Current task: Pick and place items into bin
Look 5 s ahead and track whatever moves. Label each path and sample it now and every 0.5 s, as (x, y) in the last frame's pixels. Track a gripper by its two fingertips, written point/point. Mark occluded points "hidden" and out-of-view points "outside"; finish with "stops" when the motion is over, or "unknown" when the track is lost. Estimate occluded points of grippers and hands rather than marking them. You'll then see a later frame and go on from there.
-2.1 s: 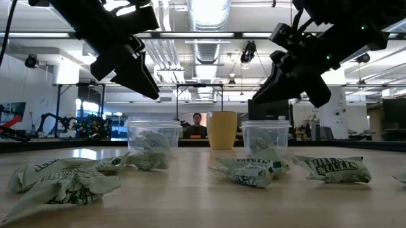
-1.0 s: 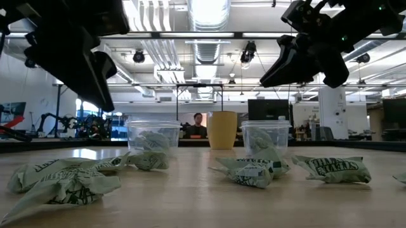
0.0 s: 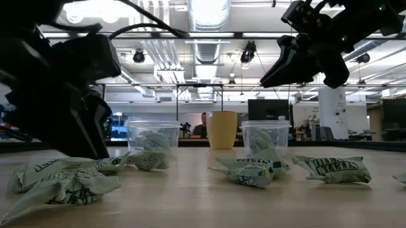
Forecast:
pale green printed packet: (105, 163) (109, 162) (107, 153) (116, 133) (133, 110) (149, 94) (153, 113) (158, 132) (159, 136) stops
robot's left gripper: (106, 163)/(97, 164) (105, 167)/(98, 168) (97, 164)/(96, 164) (99, 112)/(99, 111) (137, 72)/(136, 72) (145, 95)/(145, 95) (155, 105)/(155, 105) (155, 102)/(155, 106) (163, 82)/(162, 86) stops
robot's right gripper: (263, 86)/(262, 84) (263, 86)/(262, 84) (263, 86)/(262, 85) (264, 87)/(263, 85) (264, 87)/(262, 85) (264, 87)/(262, 85) (264, 87)/(262, 85) (264, 87)/(262, 85) (283, 63)/(278, 65) (281, 77)/(268, 81) (281, 118)/(262, 120)

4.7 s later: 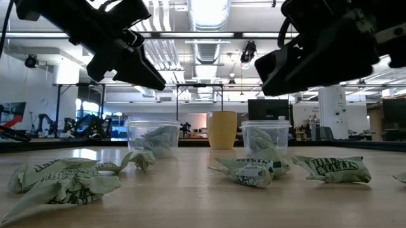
pale green printed packet: (265, 158) (265, 158) (264, 159) (261, 161) (254, 150) (253, 103) (257, 107) (262, 112) (267, 117) (267, 131) (266, 137)
robot's left gripper: (162, 83)/(162, 87) (162, 84)/(161, 87) (162, 84)/(161, 87) (161, 84)/(161, 88) (161, 84)/(161, 88) (161, 84)/(161, 88) (162, 83)/(161, 87) (163, 82)/(163, 85) (163, 82)/(163, 85) (164, 83)/(163, 86) (147, 87)/(138, 85)
robot's right gripper: (285, 90)/(266, 95) (280, 129)/(263, 130) (276, 155)/(259, 154) (269, 160)/(263, 159) (262, 145)/(262, 145) (261, 78)/(261, 78) (272, 81)/(272, 81) (272, 105)/(272, 105) (268, 111)/(267, 111) (268, 102)/(264, 99) (280, 78)/(272, 78)

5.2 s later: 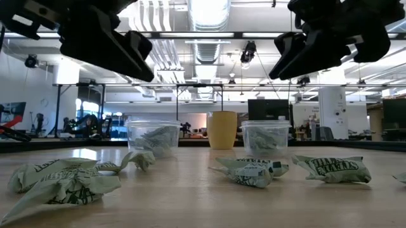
pale green printed packet: (141, 160) (141, 160) (141, 160) (156, 160) (162, 160) (167, 161) (170, 160) (171, 145) (169, 106) (164, 97) (154, 133)
robot's left gripper: (150, 81)/(141, 78) (159, 122)/(145, 124) (154, 148)/(139, 153) (157, 149)/(144, 155) (161, 150)/(148, 156) (168, 155)/(156, 162) (171, 159)/(160, 166) (167, 160)/(167, 161) (171, 116)/(171, 116) (161, 88)/(161, 88) (151, 111)/(150, 113)

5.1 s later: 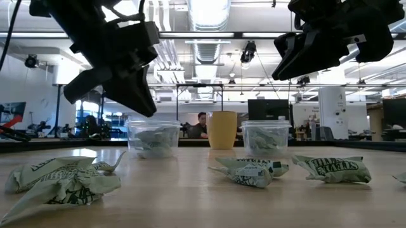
pale green printed packet: (334, 169) (334, 169) (334, 169) (334, 169) (334, 169) (332, 169) (320, 153) (301, 122) (278, 90) (256, 78) (257, 104)
robot's left gripper: (152, 111)/(150, 113) (162, 94)/(158, 99) (157, 77)/(153, 80) stops
robot's right gripper: (279, 79)/(275, 79) (285, 63)/(278, 65) (327, 66)/(312, 72) (328, 120)/(313, 122) (333, 134)/(304, 138) (347, 164)/(316, 163) (335, 173)/(322, 170) (327, 162)/(327, 162) (274, 76)/(274, 76) (263, 82)/(263, 82) (264, 105)/(264, 105)

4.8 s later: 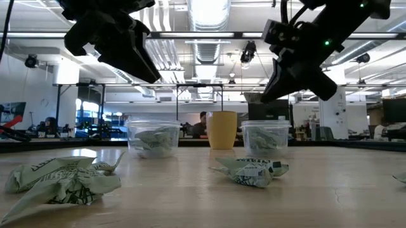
pale green printed packet: (256, 99) (260, 115) (263, 130) (265, 140) stops
pale green printed packet: (47, 174) (47, 174) (47, 174) (47, 174) (47, 174) (47, 174) (45, 173) (34, 172) (22, 168) (9, 165) (6, 165)
robot's left gripper: (157, 78)/(154, 81) (156, 79)/(153, 81) (155, 81)/(152, 84) (151, 84)/(146, 86) (122, 83)/(109, 78) (100, 119)/(79, 115) (89, 147)/(62, 146) (62, 177)/(34, 185) (58, 142)/(39, 150) (6, 139)/outside (6, 157)/outside
robot's right gripper: (263, 101)/(263, 101) (265, 108)/(265, 108) (268, 112)/(267, 108) (268, 91)/(264, 87) (273, 88)/(269, 85) (273, 87)/(269, 85) (272, 87)/(269, 85) stops

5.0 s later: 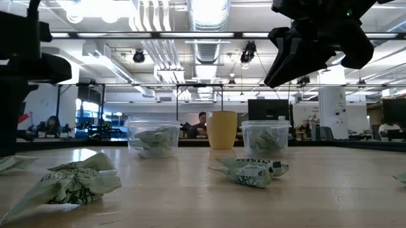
pale green printed packet: (6, 165) (20, 167) (29, 168) (29, 168) (29, 168) (25, 168) (43, 148) (95, 100) (138, 82) (154, 111) (156, 133)
robot's left gripper: (6, 157)/outside (35, 150)/(8, 162) (43, 139)/(18, 149) (42, 145)/(10, 156) (41, 148)/(9, 160) (40, 160)/(9, 173) (28, 163)/(27, 163) (73, 113)/(71, 114) (144, 82)/(143, 83) (156, 104)/(156, 105) (159, 102)/(158, 107)

